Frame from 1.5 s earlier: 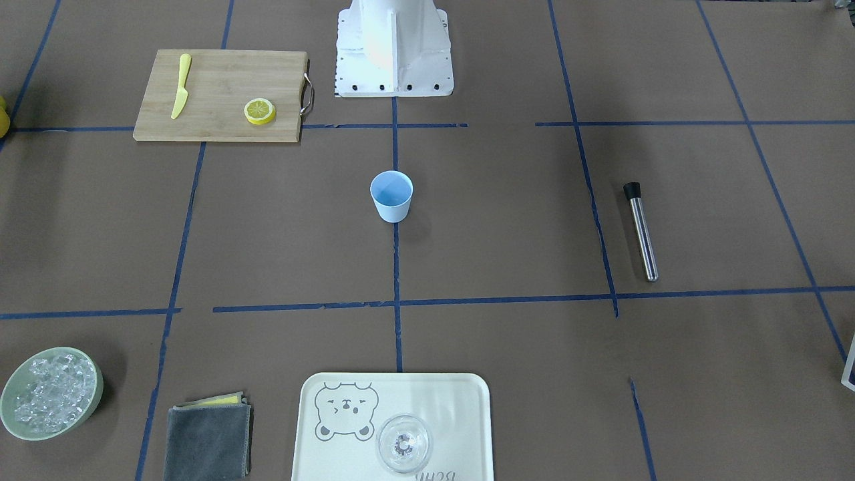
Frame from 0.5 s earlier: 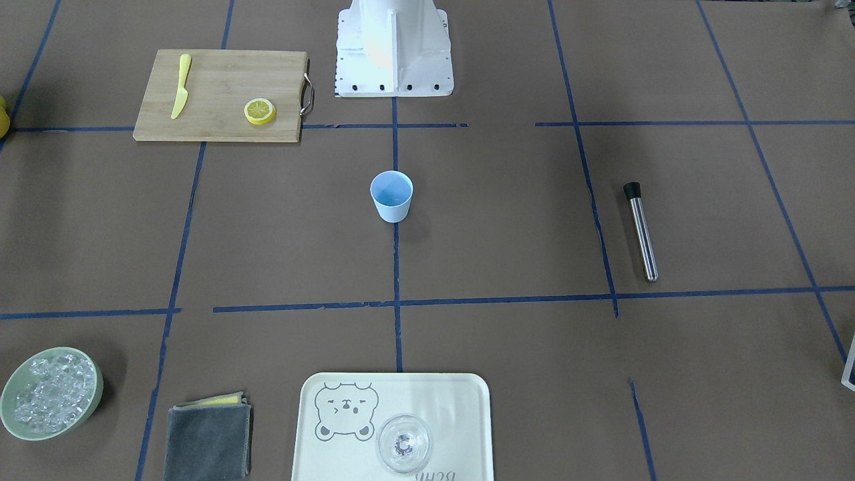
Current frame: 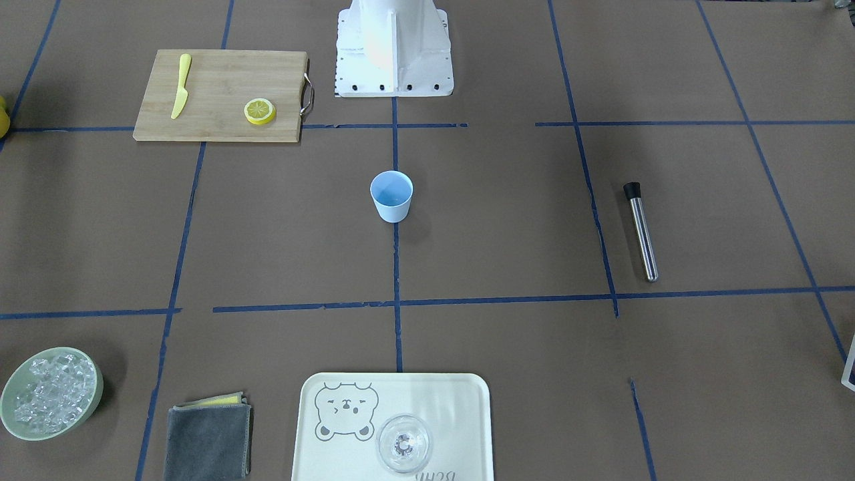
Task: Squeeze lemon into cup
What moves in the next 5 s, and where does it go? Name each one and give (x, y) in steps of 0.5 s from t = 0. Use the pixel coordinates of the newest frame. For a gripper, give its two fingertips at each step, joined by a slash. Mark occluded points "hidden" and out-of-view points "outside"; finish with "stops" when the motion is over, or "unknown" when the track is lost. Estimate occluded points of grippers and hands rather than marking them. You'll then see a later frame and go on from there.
robot's right gripper: outside outside (70, 180)/(10, 192) (172, 156)/(119, 161) (240, 133)/(194, 136) (264, 114)/(220, 118) (269, 108)/(226, 112) (271, 109)/(229, 113) (274, 106)/(235, 111) (276, 108)/(239, 112) (273, 112)/(243, 115)

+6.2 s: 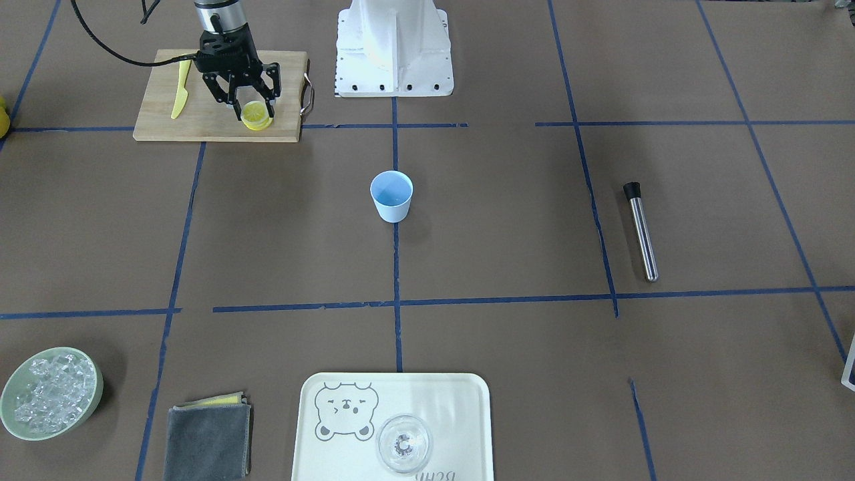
lemon slice: (255, 114) (256, 110) (292, 129) (331, 151) (359, 165) (374, 170) (389, 175) (389, 187) (391, 199) stops
robot's right gripper: (270, 116)/(242, 119) (273, 111)/(245, 114) (303, 111)/(273, 113) (342, 139)/(310, 139) (387, 180)/(358, 179) (401, 187)/(373, 186) (404, 179)/(377, 178) (406, 178)/(371, 177) (411, 177)/(362, 175) (334, 212)/(277, 220) (122, 262)/(49, 285)

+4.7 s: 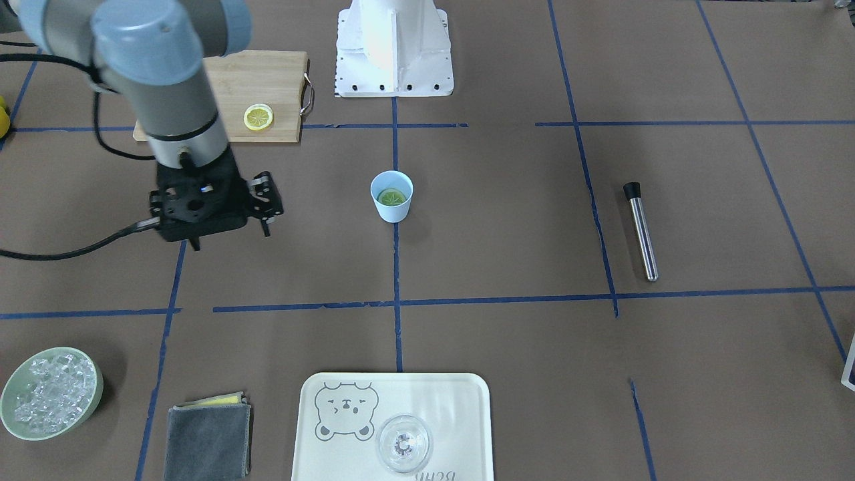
steel muddler with black tip: (641, 231) (641, 231) (641, 231) (641, 231) (641, 231) (641, 231) (641, 231) (642, 231) (646, 231) (645, 233) (612, 232)
robot's left gripper: outside outside (833, 234)/(774, 213) (745, 244)/(703, 236) (676, 256)/(646, 252) (664, 260)/(637, 257) (662, 263)/(635, 260) (659, 262)/(633, 259) (658, 264)/(642, 262) (650, 265)/(635, 262) (609, 268)/(591, 259)
robot's right gripper: (279, 228)/(218, 241) (26, 273)/outside outside outside stops

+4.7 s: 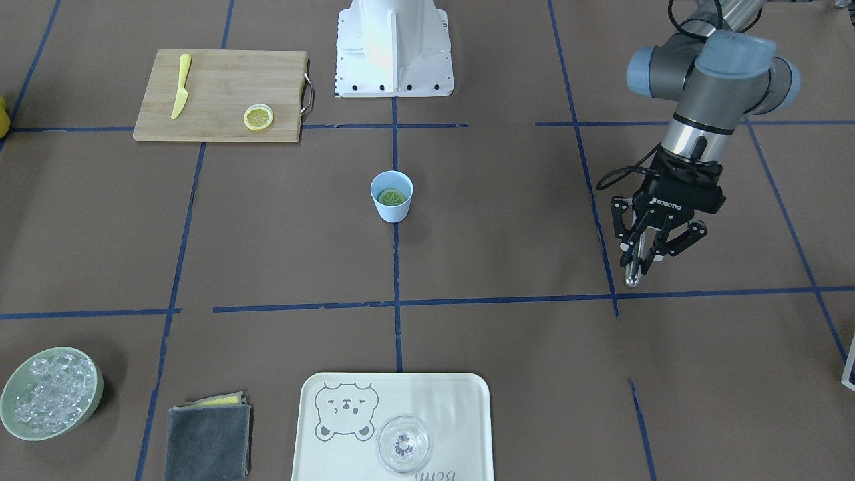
steel muddler with black tip: (644, 234) (602, 225) (559, 204) (493, 185) (428, 165) (384, 157) (386, 169) (385, 173) (383, 171) (389, 165) (427, 186)
robot's left gripper: (643, 271)/(626, 266) (590, 254)/(572, 244) (475, 180)/(461, 167) (415, 152)/(404, 138) (385, 153)/(374, 140) (378, 154)/(367, 141) (382, 170)/(371, 157) (383, 186)/(372, 175) (376, 167)/(365, 155) (387, 164)/(375, 151) (411, 198)/(397, 186)

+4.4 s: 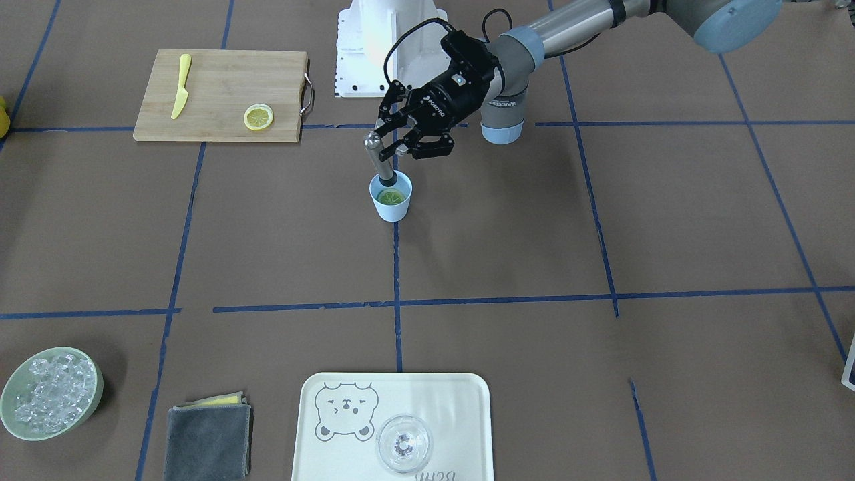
steel muddler with black tip: (381, 160) (419, 181) (458, 203) (519, 218) (600, 229) (655, 234) (654, 229) (652, 230) (648, 231) (641, 230) (639, 230)
robot's left gripper: (381, 160)/(369, 147) (406, 191)/(393, 179) (441, 230)/(427, 221) (513, 257)/(497, 251) (622, 275)/(605, 273) (675, 265)/(658, 265) (672, 261)/(657, 262) (673, 262)/(658, 264) (662, 262)/(647, 263) (655, 260)/(640, 261) (659, 258)/(634, 260)

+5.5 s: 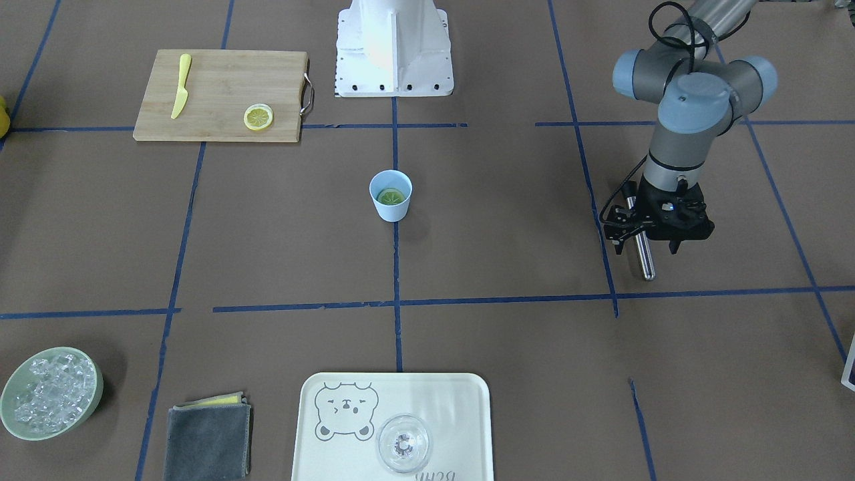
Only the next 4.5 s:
robot's left gripper: (672, 252)/(622, 252) (823, 256)/(758, 243) outside outside outside stops

